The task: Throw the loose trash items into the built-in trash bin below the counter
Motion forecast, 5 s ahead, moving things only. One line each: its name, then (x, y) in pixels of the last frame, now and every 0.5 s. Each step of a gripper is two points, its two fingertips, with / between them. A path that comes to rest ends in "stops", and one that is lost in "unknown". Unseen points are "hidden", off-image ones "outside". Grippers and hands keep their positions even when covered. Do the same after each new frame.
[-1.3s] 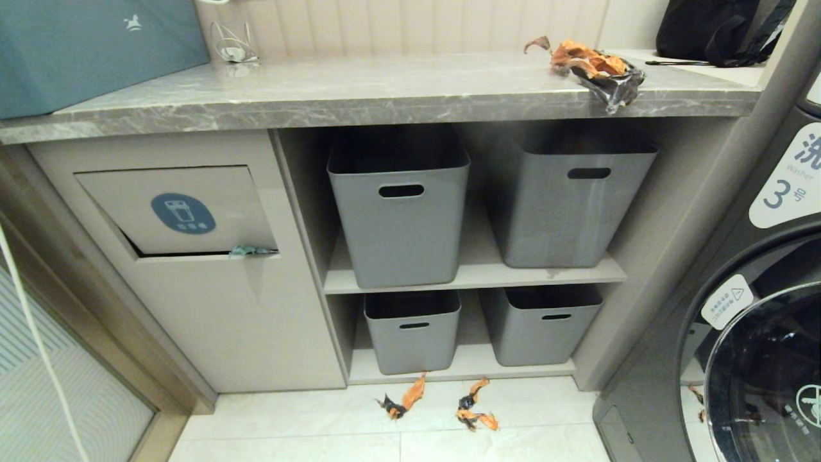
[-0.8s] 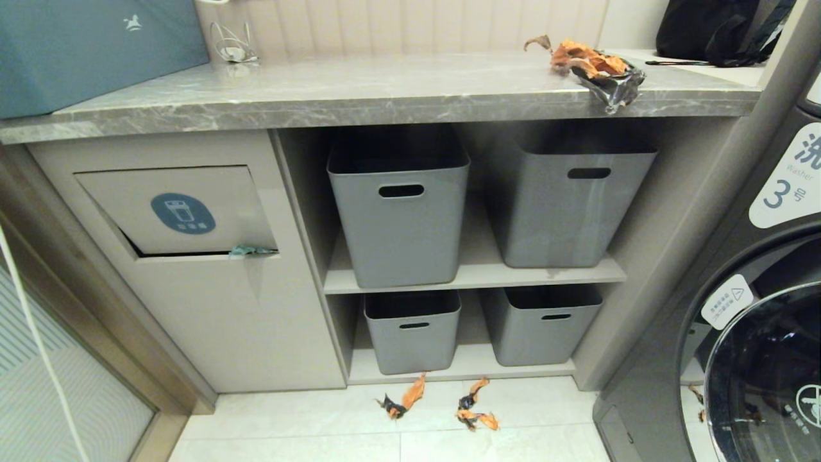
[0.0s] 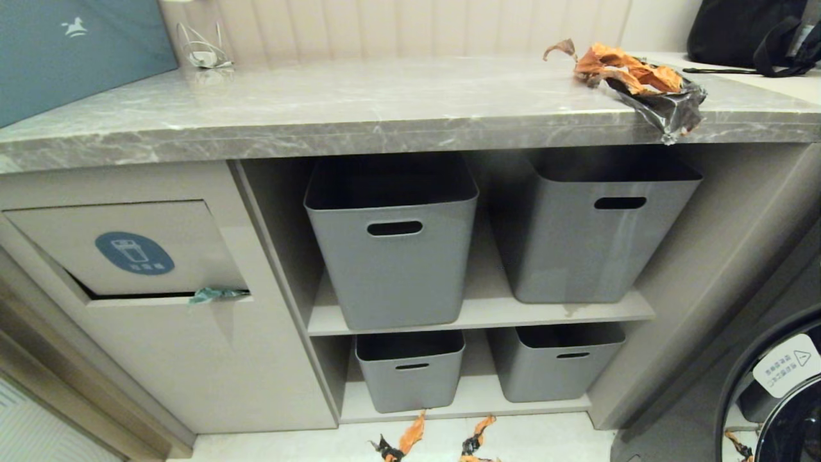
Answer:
crumpled orange and black wrapper: (639, 86) (620, 131) (602, 177) (587, 214) (586, 219) (586, 219) (586, 219) (586, 219) (585, 217) (589, 215) (569, 195)
robot's right gripper: outside outside outside outside outside (783, 217)/(816, 205) (617, 206)/(669, 190) (594, 229)/(650, 214) (584, 240)/(640, 225) (590, 238)/(622, 229) (597, 217)/(599, 216)

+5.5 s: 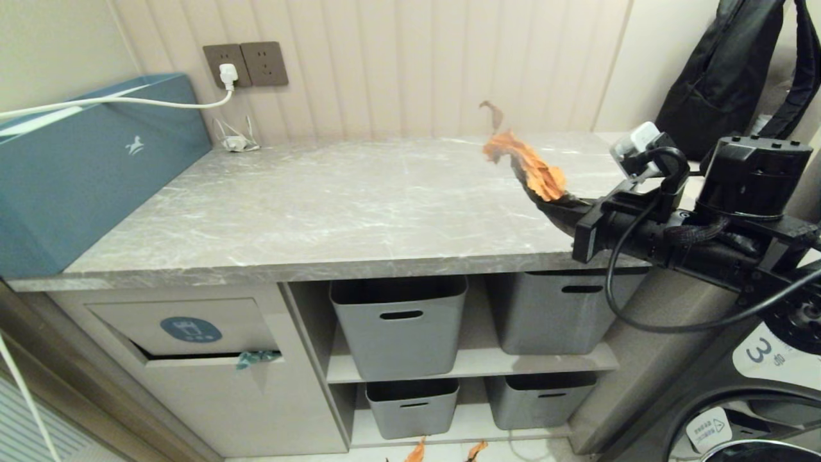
crumpled orange and black wrapper: (532, 176) (447, 174) (413, 160) (382, 185) stops
robot's left gripper: outside (164, 157)/(107, 70) (315, 188)/(301, 104) (383, 175)/(392, 96) (383, 168)/(391, 129) (381, 157)/(387, 122) (370, 155)/(370, 109) (346, 168)/(341, 115) (349, 168)/(344, 114) (361, 173)/(359, 121) (368, 179)/(367, 125)
robot's right gripper: (543, 200)/(544, 199) (472, 202)/(473, 201) (437, 196)/(439, 194) (393, 229)/(395, 227) (387, 237)/(388, 234) (389, 235)/(391, 232) (394, 230)/(396, 227) stops

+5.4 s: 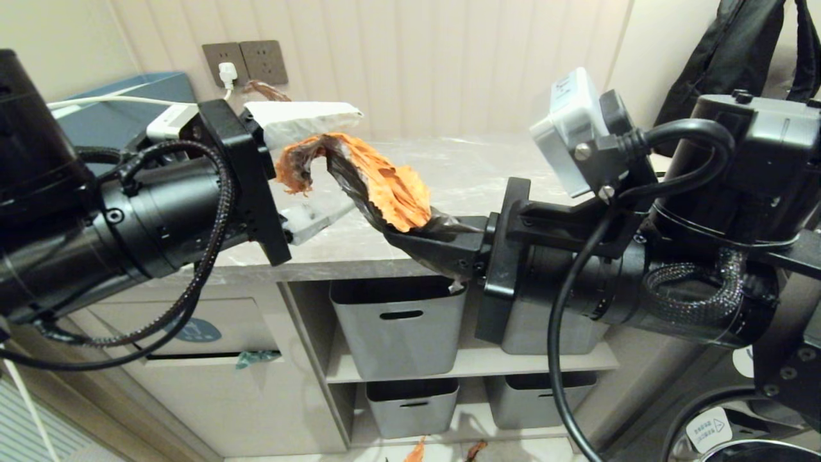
crumpled orange and black wrapper: (376, 189) (378, 192) (409, 180) (447, 167) (576, 159) (753, 236) (756, 377) (772, 397) (790, 399) (795, 388) (796, 389)
robot's left gripper: (371, 192)/(371, 109) (372, 179)/(372, 130) (381, 176)/(382, 125) (349, 225)/(364, 203) (256, 252)/(274, 237) (65, 269)/(90, 250) (59, 423)/(85, 427) (68, 455)/(98, 461) outside outside outside
robot's right gripper: (394, 227)/(396, 224) (394, 228)/(396, 225) (396, 229)/(398, 226) (449, 200)/(451, 198) (576, 175)/(579, 174) (760, 273)/(763, 273) (799, 461)/(801, 460) outside outside outside outside

